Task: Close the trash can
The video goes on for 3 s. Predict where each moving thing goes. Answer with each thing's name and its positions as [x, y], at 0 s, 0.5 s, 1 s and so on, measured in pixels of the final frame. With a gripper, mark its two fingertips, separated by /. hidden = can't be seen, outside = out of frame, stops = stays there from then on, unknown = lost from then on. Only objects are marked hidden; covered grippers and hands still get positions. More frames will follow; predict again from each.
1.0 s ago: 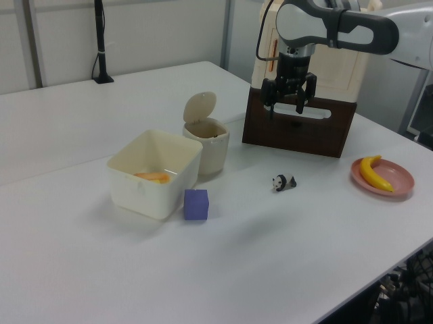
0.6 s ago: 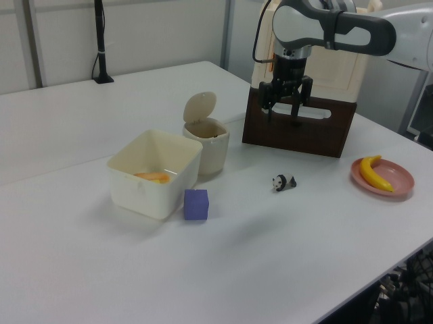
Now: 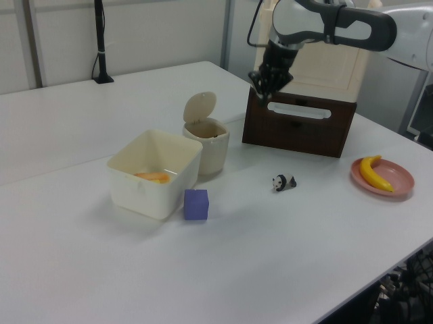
cream trash can lid: [200, 107] [200, 107] [200, 108] [202, 110] [206, 128] stops
gripper: [261, 105]/[261, 105] [233, 78]/[233, 78] [200, 88]/[199, 88] [203, 104]/[203, 104] [210, 131]/[210, 131] [207, 135]/[207, 136] [246, 104]/[237, 105]

